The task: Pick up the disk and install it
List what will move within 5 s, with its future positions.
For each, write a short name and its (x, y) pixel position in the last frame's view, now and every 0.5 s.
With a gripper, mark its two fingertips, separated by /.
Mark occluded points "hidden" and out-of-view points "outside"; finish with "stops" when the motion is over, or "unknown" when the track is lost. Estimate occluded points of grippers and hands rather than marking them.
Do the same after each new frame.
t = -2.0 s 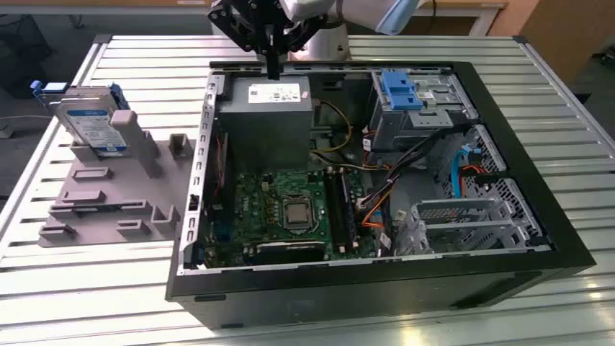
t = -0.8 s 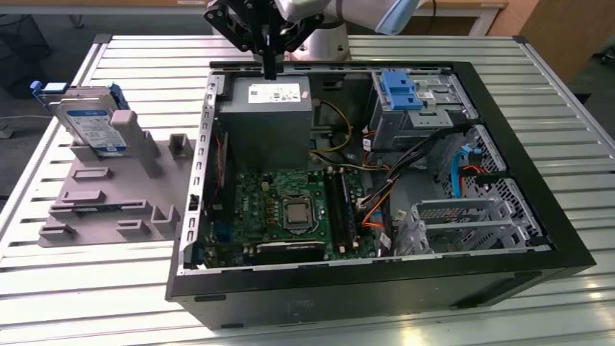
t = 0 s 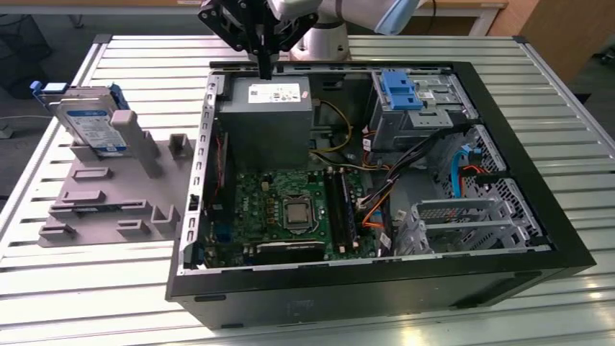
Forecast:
gripper: (268, 76)/(268, 75) (268, 76)/(268, 75) (267, 76)/(266, 76) (265, 76)/(264, 76) (261, 76)/(261, 76) (259, 76)/(258, 76) (255, 76)/(255, 76) (253, 76)/(252, 76) (250, 76)/(249, 76) (247, 76)/(246, 76) (243, 76)/(243, 76)

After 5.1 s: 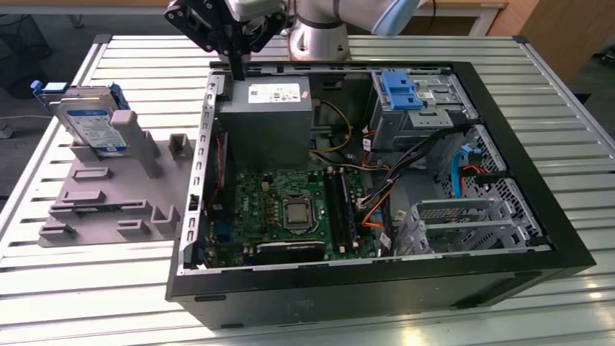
gripper: (242, 76)/(242, 76) (239, 76)/(238, 76) (235, 76)/(235, 76) (232, 76)/(231, 76) (228, 76)/(228, 76) (224, 77)/(223, 77) (217, 76)/(217, 76) (213, 73)/(212, 73) (208, 72)/(208, 72) stops

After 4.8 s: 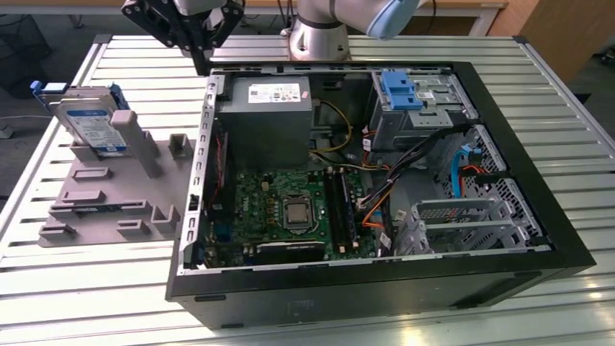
gripper: (208, 72)/(207, 72) (206, 71)/(206, 71) (201, 71)/(201, 71) (196, 71)/(196, 71) (191, 70)/(190, 70) (186, 70)/(186, 70) (186, 70)/(186, 70) (186, 70)/(185, 70) (182, 70)/(182, 69) (178, 69)/(177, 69) (173, 69)/(172, 69)

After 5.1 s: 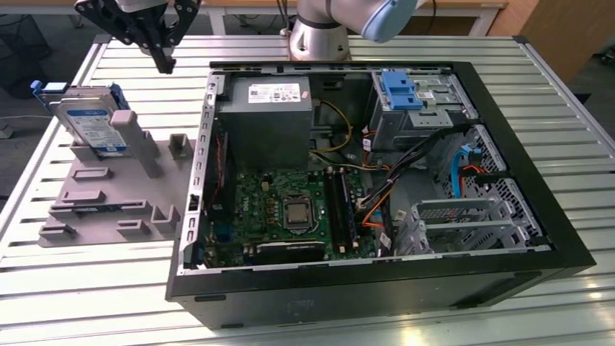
gripper: (172, 69)/(171, 69) (167, 69)/(166, 69) (163, 69)/(162, 69) (158, 69)/(158, 69) (153, 70)/(153, 70) (149, 70)/(149, 70) (145, 70)/(144, 70) (141, 70)/(140, 70) (137, 70)/(136, 70) (131, 70)/(131, 70) (126, 70)/(126, 70)

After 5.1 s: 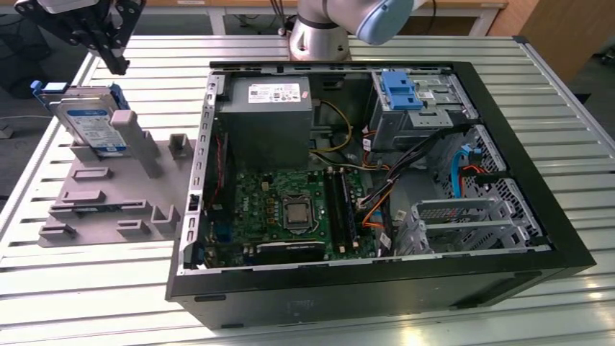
gripper: (125, 70)/(125, 70) (123, 70)/(123, 70) (123, 70)/(122, 70) (120, 71)/(120, 71) (117, 71)/(117, 71) (114, 71)/(114, 71) (111, 71)/(110, 71) (106, 71)/(106, 71) (103, 72)/(102, 72) (99, 72)/(99, 72) (96, 72)/(95, 72)

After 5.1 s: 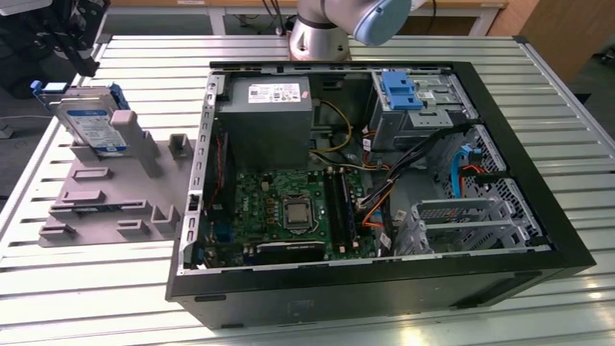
gripper: (95, 72)/(94, 72) (91, 72)/(91, 72) (88, 73)/(87, 73) (85, 73)/(84, 73) (81, 73)/(81, 73) (78, 73)/(77, 73) (74, 74)/(74, 74) (74, 74)/(73, 74) (73, 74)/(73, 74) stops

